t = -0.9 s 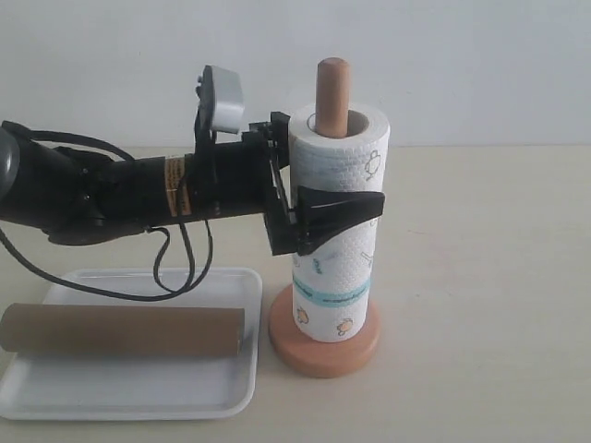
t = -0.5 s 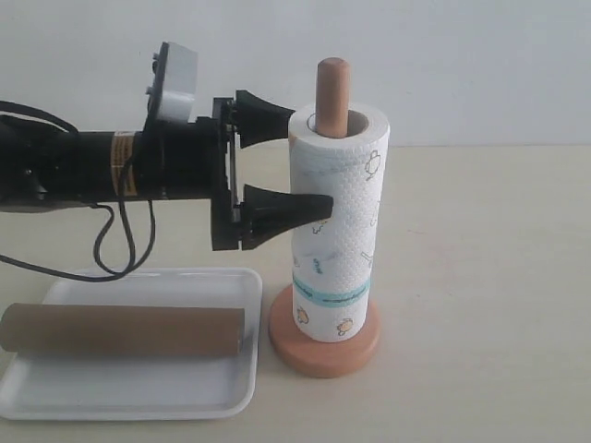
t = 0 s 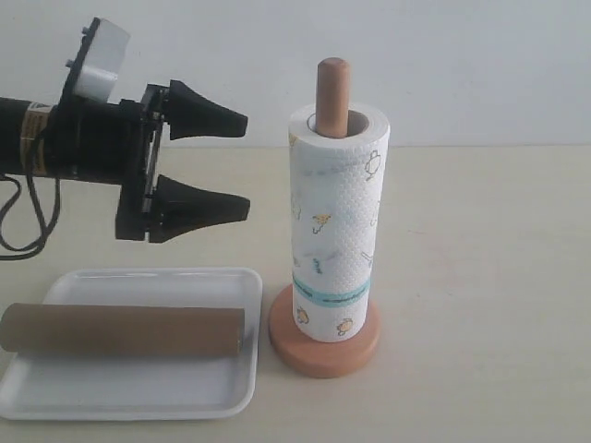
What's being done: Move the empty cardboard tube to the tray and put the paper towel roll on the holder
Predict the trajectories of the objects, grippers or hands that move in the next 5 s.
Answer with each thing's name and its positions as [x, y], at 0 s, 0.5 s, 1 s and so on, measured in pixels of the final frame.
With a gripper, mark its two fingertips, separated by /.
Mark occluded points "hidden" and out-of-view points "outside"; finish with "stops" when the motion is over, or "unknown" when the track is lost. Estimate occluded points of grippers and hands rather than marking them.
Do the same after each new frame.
robot's left gripper: [252, 127]/[255, 206] [230, 150]/[230, 206] [228, 158]/[233, 196] [227, 158]/[238, 176] [233, 157]/[234, 157] [195, 225]/[196, 227] [180, 319]/[181, 321] [173, 309]/[173, 312] [37, 212]/[39, 215] outside outside

